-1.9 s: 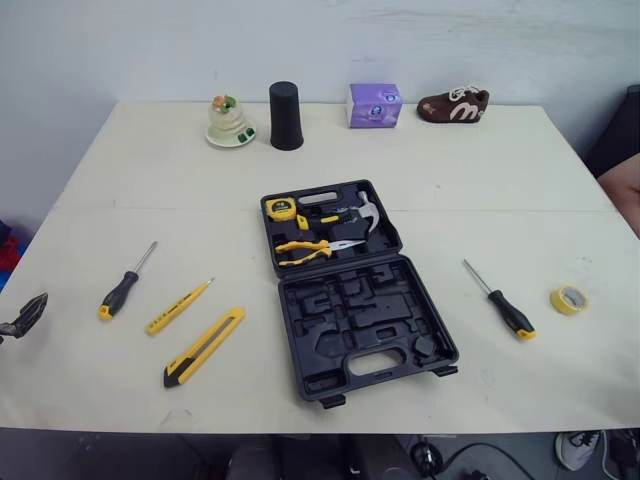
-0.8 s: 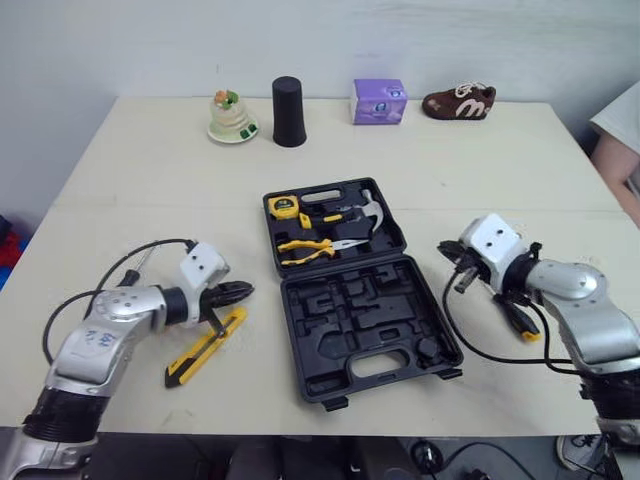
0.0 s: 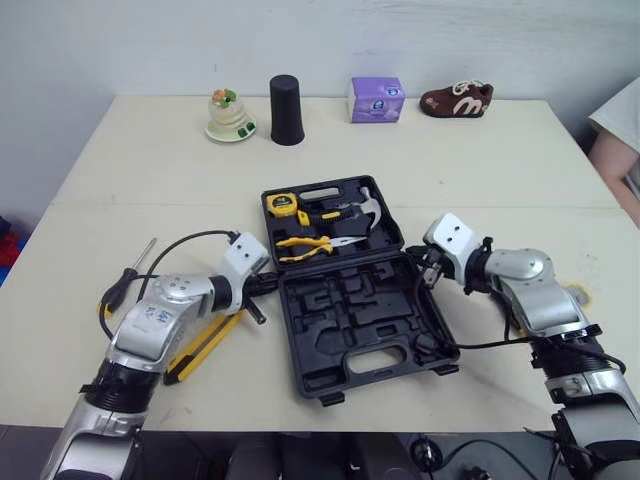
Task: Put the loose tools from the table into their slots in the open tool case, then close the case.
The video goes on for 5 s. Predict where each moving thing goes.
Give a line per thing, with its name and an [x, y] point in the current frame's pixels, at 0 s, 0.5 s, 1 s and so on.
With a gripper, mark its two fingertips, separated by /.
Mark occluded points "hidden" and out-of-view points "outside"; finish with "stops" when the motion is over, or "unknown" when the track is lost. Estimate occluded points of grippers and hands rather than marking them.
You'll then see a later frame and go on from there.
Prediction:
black plastic tool case: [353, 290] [352, 298] [359, 309] [356, 309] [354, 310] [347, 310] [348, 310] [349, 309] [348, 308] [357, 310] [357, 309]
black and yellow flathead screwdriver: [125, 281] [136, 275] [137, 274] hidden [127, 281] [116, 288] [118, 286] [121, 283] [124, 280] [243, 249] [326, 285]
yellow voltage tester pen: hidden hidden hidden [184, 303] [181, 305] [172, 311] [174, 310] [175, 308] [175, 307] [185, 303] [185, 302]
yellow tape roll: [574, 297] [586, 305] [586, 305] hidden [575, 303] [565, 297] [568, 299] [569, 300] [568, 299] hidden [580, 305]
left gripper: [281, 275]/[281, 280] [286, 269]/[285, 274] [278, 275]/[278, 280] [218, 265]/[221, 270] outside [0, 260]/[40, 278] [72, 278]/[107, 295] [104, 283]/[128, 296] [122, 282]/[132, 292] [237, 245]/[238, 262] [313, 281]/[307, 294]
right gripper: [407, 248]/[405, 252] [421, 283]/[420, 289] [441, 288]/[439, 293] [499, 287]/[494, 295] outside [638, 275]/[604, 301] [506, 257]/[473, 310] [468, 250]/[436, 309] [462, 247]/[430, 306] [490, 273]/[458, 328] [504, 289]/[472, 341]

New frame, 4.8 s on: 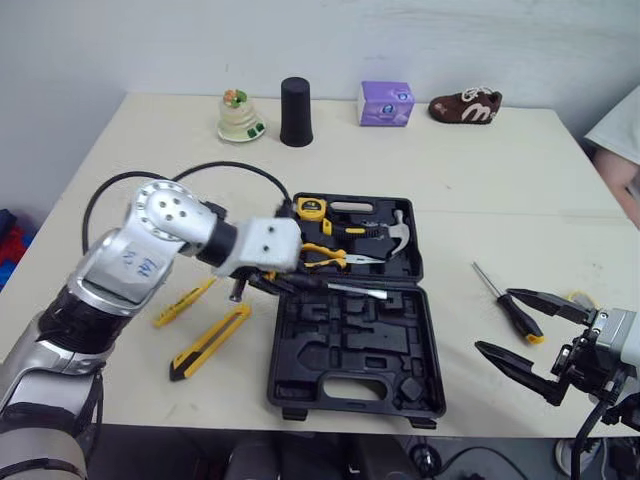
black plastic tool case: [356, 309] [359, 309] [359, 309] [358, 309] [359, 309] [358, 311] [358, 315] [357, 322] [358, 322] [351, 322] [352, 321]
black and yellow flathead screwdriver: [320, 284] [336, 286] [337, 289] [338, 294] [339, 296] [338, 299] [336, 303] [333, 309] [334, 309] [329, 309] [329, 308]
yellow voltage tester pen: [185, 302] hidden hidden hidden [190, 301] [191, 302] hidden [183, 314] [184, 313] [178, 316] [178, 316]
yellow utility knife: [210, 342] [213, 340] [213, 340] [213, 340] [214, 340] [215, 342] [214, 347] [209, 355] [209, 355] [204, 358] [204, 358]
left gripper: [305, 280]/[299, 294] [325, 283]/[320, 294] [328, 285]/[324, 297] [344, 290]/[340, 299] [348, 290]/[345, 297] [344, 294]/[342, 300] [340, 287]/[338, 297] [217, 251]/[232, 288] [0, 287]/[47, 308] [126, 235]/[161, 263] [247, 251]/[261, 298]
right gripper: [506, 290]/[475, 343] [502, 288]/[468, 338] [497, 291]/[462, 341] [493, 286]/[458, 335] [489, 283]/[453, 332] [487, 283]/[451, 332] [522, 288]/[480, 328] [638, 325]/[615, 358] outside [638, 315]/[619, 341] [572, 328]/[539, 350]

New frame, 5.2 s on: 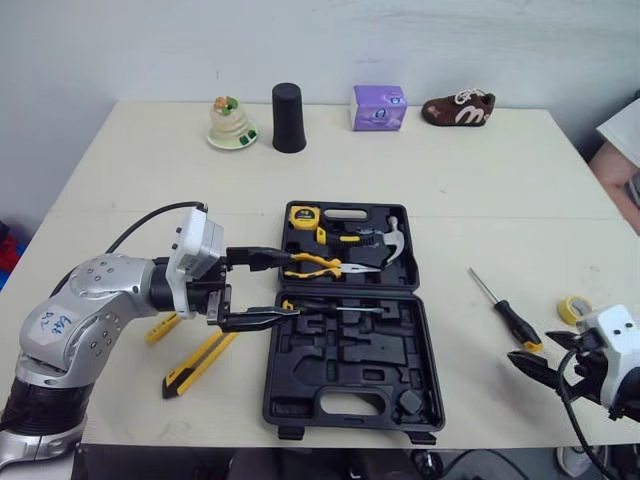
black and yellow Phillips screwdriver: [509, 314] [499, 306] [421, 311] [391, 324] [378, 325] [373, 323] [369, 322] stops
yellow tape roll: [576, 310] hidden hidden hidden hidden hidden hidden [564, 302] [561, 301] hidden [567, 303]
left gripper: [296, 258]/[301, 312] [294, 268]/[299, 325] [283, 293]/[281, 356] [274, 301]/[275, 362] [270, 301]/[273, 360] [270, 301]/[274, 359] [270, 300]/[275, 358] [270, 300]/[276, 358] [243, 297]/[253, 351] [128, 296]/[158, 334] [37, 304]/[84, 326]
right gripper: [545, 333]/[507, 354] [518, 319]/[503, 333] [442, 312]/[436, 331] [406, 319]/[403, 335] [391, 318]/[389, 333] [377, 316]/[375, 329] [364, 315]/[362, 324] [355, 315]/[354, 322] [396, 302]/[392, 318] [458, 284]/[450, 312] outside

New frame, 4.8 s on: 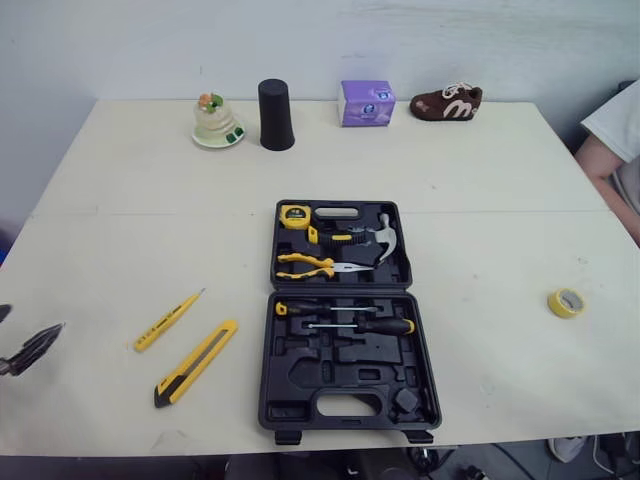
yellow voltage tester pen: [168, 321] [169, 320] [171, 319] [174, 316] [220, 309] [299, 311] [326, 333] [325, 335] [325, 337] [325, 337] [319, 338]
yellow utility knife: [196, 364] [196, 363] [197, 363] [199, 360] [202, 357] stops
yellow tape roll: [566, 303] [569, 303] [572, 303] [574, 303] [576, 306] [578, 308] [579, 309] [581, 311] [582, 312] [581, 312] [570, 307]
left gripper: [12, 306]/[64, 324] [74, 301]/[113, 330] [127, 300]/[158, 333] [159, 306]/[180, 328] [216, 304]/[222, 318] [296, 303]/[296, 321] [324, 328]/[321, 342] [327, 331]/[325, 348] [330, 334]/[329, 351] [337, 337]/[333, 345] [333, 334]/[330, 340]
right gripper: outside outside [481, 260]/[453, 312] [418, 268]/[403, 331] [439, 293]/[424, 356] [470, 319]/[456, 383] [468, 325]/[454, 390] [466, 324]/[451, 389] [465, 325]/[450, 388] [470, 329]/[454, 391] [471, 331]/[455, 391]

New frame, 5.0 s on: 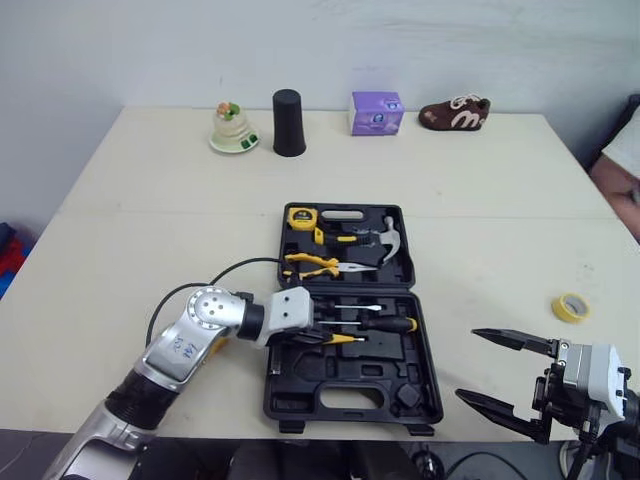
yellow utility knife: [204, 353] [200, 359] [200, 360] [197, 363] [197, 363] [203, 354] [268, 348] [339, 362] [355, 373] stops
left gripper: [333, 334]/[330, 340] [256, 286]/[268, 320] [102, 301]/[140, 323] [92, 300]/[133, 324] [164, 318]/[194, 353] [199, 337]/[216, 363] [267, 333]/[272, 360] [336, 346]/[337, 376] [349, 361]/[347, 386] [348, 364]/[345, 383] [354, 363]/[351, 377]
right gripper: [471, 331]/[455, 391] [609, 342]/[565, 381] outside [590, 289]/[544, 326] [511, 291]/[482, 343] [459, 298]/[442, 359] [478, 310]/[459, 369] [507, 330]/[483, 389] [520, 342]/[494, 402] [519, 346]/[494, 407] [518, 352]/[493, 413]

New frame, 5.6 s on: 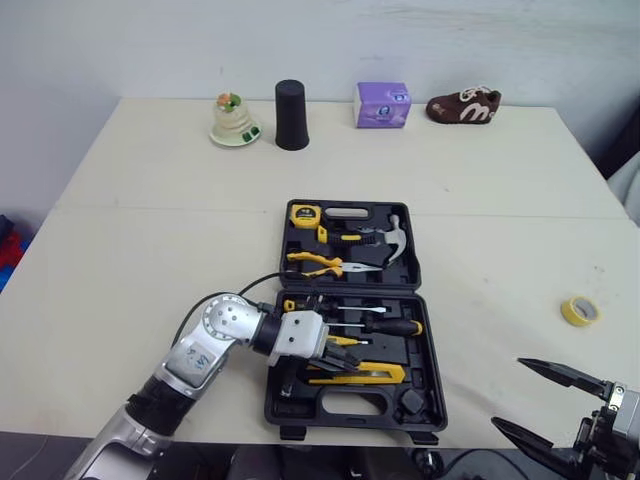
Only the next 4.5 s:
yellow tape roll: [580, 311] [580, 312] [579, 313] [579, 313] [576, 311] [578, 312] [580, 311] [582, 309] [563, 307] [441, 345]
left gripper: [361, 362]/[358, 370] [318, 316]/[322, 339] [276, 269]/[286, 308] [181, 253]/[211, 284] [129, 250]/[169, 273] [224, 231]/[253, 270] [284, 230]/[304, 279] [297, 243]/[312, 296] [313, 256]/[323, 315] [318, 267]/[317, 334]
right gripper: [517, 359]/[491, 419] [573, 371]/[556, 420] [629, 383]/[622, 421] outside outside [620, 314]/[589, 347] [607, 310]/[576, 342] [584, 303]/[555, 333] [563, 304]/[549, 321] [446, 345]/[440, 366]

